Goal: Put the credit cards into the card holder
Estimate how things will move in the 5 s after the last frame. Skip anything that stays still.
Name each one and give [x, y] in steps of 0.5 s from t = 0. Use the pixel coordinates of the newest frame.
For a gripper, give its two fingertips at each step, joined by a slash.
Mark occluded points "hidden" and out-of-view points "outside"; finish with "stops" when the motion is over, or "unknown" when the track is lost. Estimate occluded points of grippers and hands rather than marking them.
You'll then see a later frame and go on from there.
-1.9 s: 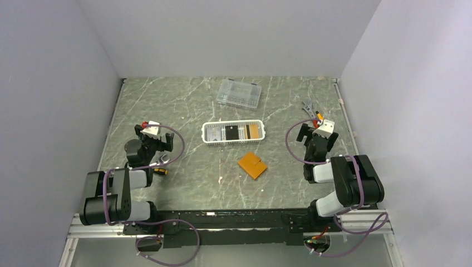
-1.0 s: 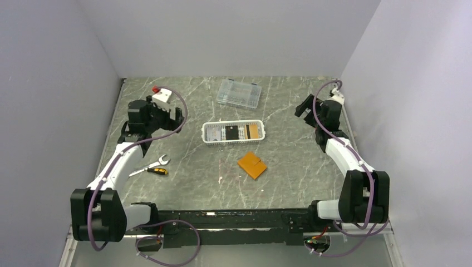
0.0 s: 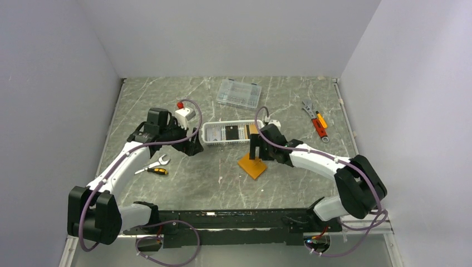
orange card holder: [252, 165] [249, 166] [244, 163] [238, 161] [231, 153] [224, 145] [219, 146] [214, 148] [219, 145] [224, 142] [228, 141]
robot's left gripper: [189, 140]/[203, 149] [208, 155]/[219, 164] [217, 159]/[227, 166] [220, 158]/[229, 163] [221, 150]/[225, 152] [221, 145]/[222, 147] [217, 138]/[218, 138] [212, 147]/[212, 148] [223, 140]/[223, 141] [223, 139]/[223, 139] [217, 120]/[224, 147]
robot's right gripper: [251, 154]/[270, 155] [250, 164]/[262, 166] [251, 165]/[252, 165] [247, 161]/[247, 161] [239, 146]/[239, 146] [233, 146]/[233, 146] [232, 137]/[243, 139] [234, 128]/[241, 136] [226, 135]/[233, 142] [229, 135]/[229, 137] [233, 135]/[233, 135]

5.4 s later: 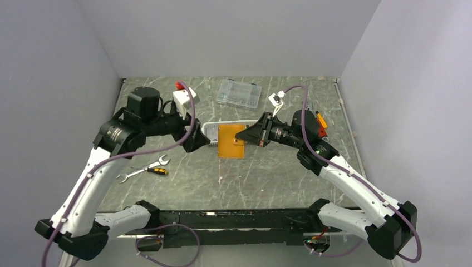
orange card holder: [232, 141] [224, 143] [214, 142] [210, 144] [207, 146] [206, 139] [205, 138] [204, 137] [203, 136] hidden [204, 136]
robot's left gripper: [198, 123]/[210, 141] [204, 145]/[211, 153] [206, 142]/[210, 147] [205, 144]/[205, 147] [201, 144]/[201, 145] [200, 137]/[200, 137] stops
robot's right gripper: [236, 134]/[237, 134] [228, 139]/[228, 139] [216, 136]/[217, 135] [209, 137]/[209, 137] [210, 140]/[211, 139] [213, 132]/[231, 127] [202, 150]/[214, 144] [205, 142]/[216, 137] [206, 140]/[212, 137] [206, 137]/[211, 136] [209, 142]/[213, 140]

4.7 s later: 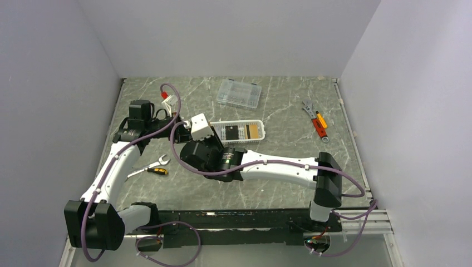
robot's right gripper: [206, 141]/[214, 137] [210, 140]/[211, 139] [219, 128]/[219, 128] [216, 133]/[226, 130] [204, 142]/[218, 135] [206, 138]/[213, 134] [210, 139]/[211, 139] [223, 132]/[224, 132] [221, 148]/[241, 134] [207, 150]/[222, 134] [207, 140]/[214, 132]

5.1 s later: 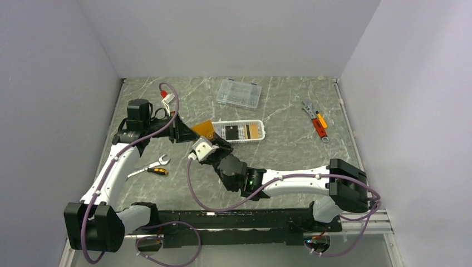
orange card holder: [204, 135] [205, 133] [204, 131] [205, 134] [214, 148] [228, 168] [231, 175] [231, 176] [234, 176] [240, 176] [240, 176]
robot's left gripper: [201, 137]/[201, 137] [201, 136]/[201, 136] [200, 134]/[200, 134] [201, 136]/[201, 136] [205, 144]/[205, 144] [229, 166]/[229, 166] [222, 169]/[229, 173] [207, 157]/[214, 167] [204, 159]/[210, 173] [209, 158]/[215, 172] [198, 122]/[207, 130]
robot's right gripper: [207, 138]/[213, 132] [208, 137]/[208, 136] [208, 133]/[208, 133] [218, 123]/[218, 123] [225, 127]/[236, 121] [249, 146]/[262, 143] [243, 165]/[257, 162] [227, 172]/[242, 166] [237, 172]/[244, 169] [241, 169]/[253, 168] [225, 124]/[235, 125]

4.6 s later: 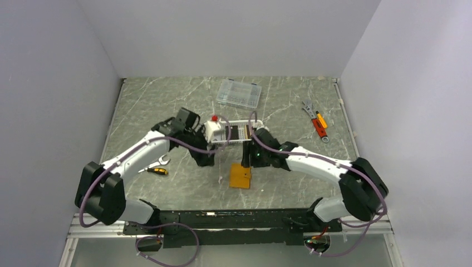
robot's left gripper: [207, 151]/[214, 164] [198, 123]/[206, 130] [196, 123]/[203, 129] [195, 125]/[203, 131] [195, 126]/[202, 131] [185, 125]/[193, 129] [186, 126]/[193, 129] [190, 127]/[197, 130] [196, 131]/[202, 134] [200, 132]/[204, 134] [202, 133]/[204, 135]
robot's right gripper: [242, 164]/[254, 163] [221, 123]/[231, 124] [217, 132]/[227, 133] [212, 134]/[222, 134] [209, 134]/[222, 133] [216, 133]/[220, 133] [222, 136]/[222, 136] [213, 136]/[217, 137] stops

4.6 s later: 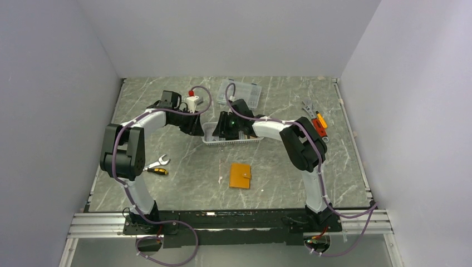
white plastic basket: [233, 132] [233, 132] [232, 132] [231, 132] [230, 133] [232, 133] [241, 143] stops
robot's left gripper: [201, 132]/[204, 134] [202, 134]/[204, 135] [204, 137]/[205, 138] [203, 138]/[204, 139] [196, 127]/[199, 129] [202, 128]/[204, 129] [210, 141]/[211, 143] [211, 144]/[212, 145] stops
robot's right gripper: [213, 135]/[219, 137] [211, 135]/[217, 136] [210, 134]/[214, 135] [209, 132]/[217, 134] [210, 133]/[217, 134] [211, 134]/[218, 136] [219, 140]/[226, 142] [221, 146]/[227, 148] stops

